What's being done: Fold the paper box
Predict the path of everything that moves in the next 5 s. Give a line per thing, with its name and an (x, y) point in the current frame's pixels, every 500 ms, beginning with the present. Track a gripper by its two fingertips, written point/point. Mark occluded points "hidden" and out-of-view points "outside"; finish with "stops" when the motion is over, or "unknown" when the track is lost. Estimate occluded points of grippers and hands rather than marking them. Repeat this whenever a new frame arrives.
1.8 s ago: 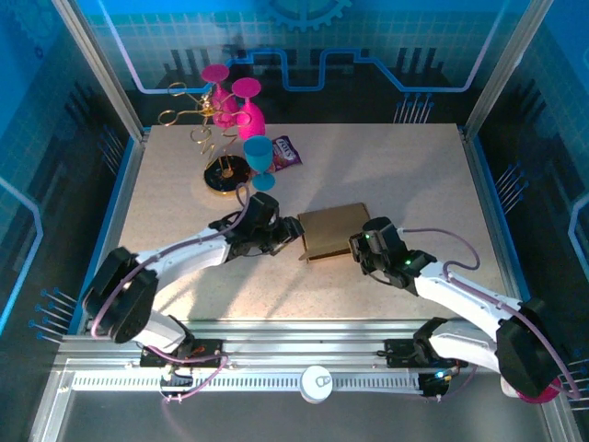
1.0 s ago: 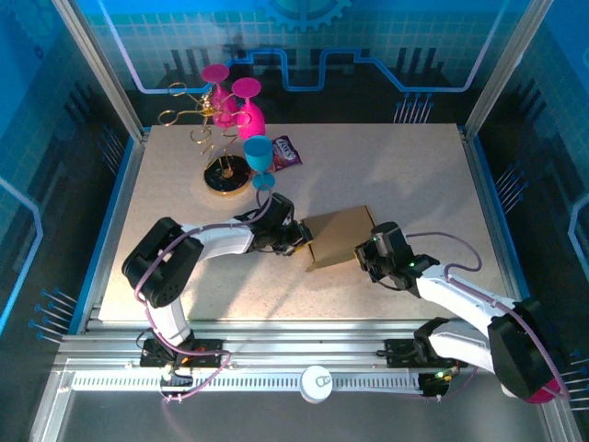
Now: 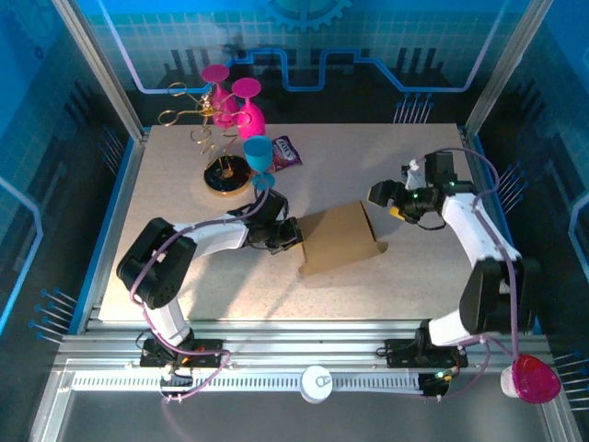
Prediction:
brown cardboard box: (336, 236) (335, 236) (333, 236) (331, 234) (329, 232) (327, 225) (326, 218) (319, 218) (315, 216) (305, 220) (283, 234)
robot's left gripper: (300, 242)/(301, 242) (298, 243)/(298, 242) (298, 242)/(298, 242) (297, 242)/(297, 241) (283, 226)/(298, 217) (264, 226)/(273, 207) (284, 225)/(287, 203) (297, 222)/(298, 204) (296, 217)/(296, 205) (280, 230)/(280, 216) (257, 252)/(255, 239)
robot's right gripper: (369, 199)/(389, 211) (361, 215)/(376, 226) (352, 225)/(365, 238) (346, 226)/(355, 236) (345, 226)/(350, 235) (347, 217)/(350, 228) (346, 212)/(348, 224) (338, 211)/(339, 223) (335, 206)/(336, 224) (367, 171)/(375, 186) (343, 215)/(352, 209)

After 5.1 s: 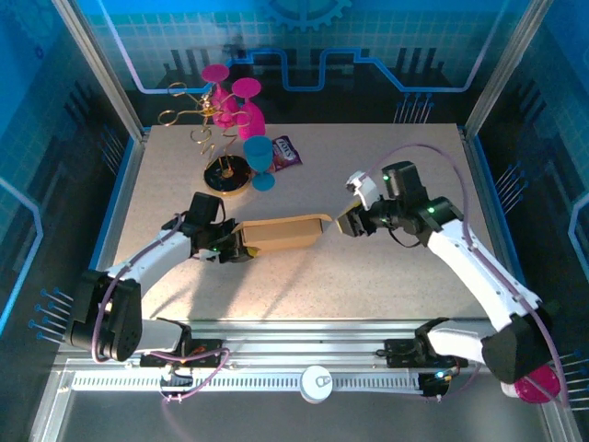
robot's left gripper: (255, 252)/(254, 239) (252, 252)/(250, 239) (252, 253)/(251, 240) (253, 252)/(252, 239) (253, 253)/(252, 240) (257, 251)/(255, 238) (257, 251)/(255, 238) (258, 250)/(256, 237) (253, 249)/(249, 227) (233, 248)/(231, 221) (207, 213)/(216, 203)
robot's right gripper: (339, 221)/(348, 213) (326, 223)/(334, 213) (319, 221)/(323, 216) (322, 219)/(323, 218) (321, 219)/(322, 219) (320, 216)/(321, 216) (317, 214)/(318, 214) (316, 214)/(317, 214) (315, 214)/(316, 213) stops

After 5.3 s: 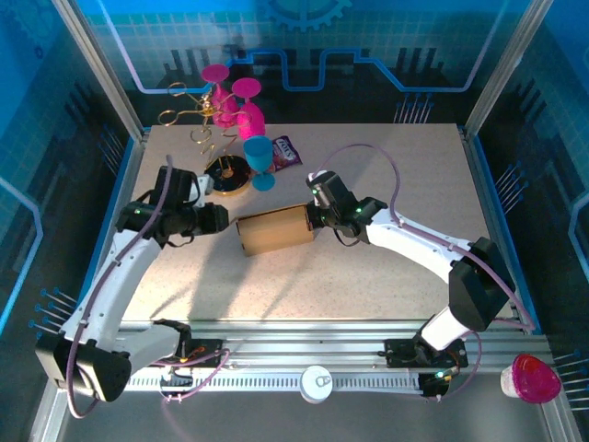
brown cardboard box: (275, 230) (275, 230) (275, 230) (276, 230) (278, 230) (278, 230) (278, 231) (280, 232) (283, 234) stops
robot's left gripper: (216, 221)/(226, 220) (223, 224)/(235, 227) (231, 224)/(233, 224) (235, 224)/(236, 224) (239, 227)/(240, 227) (239, 224)/(240, 224) (241, 222)/(242, 222) (244, 228)/(244, 228) (249, 237)/(250, 237) stops

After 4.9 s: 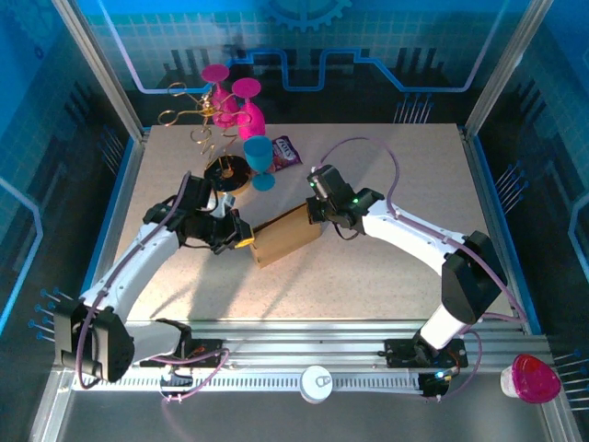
robot's left gripper: (254, 239)/(254, 239) (253, 237)/(253, 237) (255, 235)/(255, 234) (256, 238)/(256, 238) (256, 239)/(256, 238) (257, 241)/(257, 240) (257, 241)/(257, 241) (256, 246)/(256, 245) (254, 252)/(254, 252) (250, 252)/(258, 246) (252, 238)/(259, 222)
robot's right gripper: (317, 206)/(317, 206) (318, 207)/(318, 207) (319, 207)/(319, 207) (320, 208)/(320, 208) (318, 213)/(325, 213) (314, 218)/(331, 218) (322, 214)/(341, 220) (322, 211)/(340, 223) (316, 205)/(329, 227) stops

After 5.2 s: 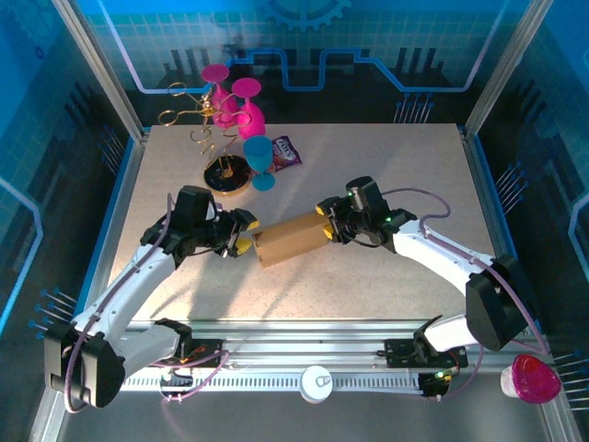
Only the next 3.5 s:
brown cardboard box: (292, 239) (291, 239) (291, 239) (290, 239) (299, 245) (309, 251) stops
robot's left gripper: (251, 241)/(258, 225) (252, 245)/(257, 233) (253, 246)/(255, 241) (254, 246)/(255, 244) (260, 250)/(261, 248) (262, 284)/(269, 277) (215, 248)/(236, 226) (163, 250)/(198, 240)
robot's right gripper: (319, 211)/(325, 227) (319, 213)/(324, 226) (319, 216)/(322, 226) (321, 221)/(323, 224) (328, 223)/(330, 227) (351, 260)/(359, 268) (368, 208)/(397, 225) (393, 241)/(428, 241)

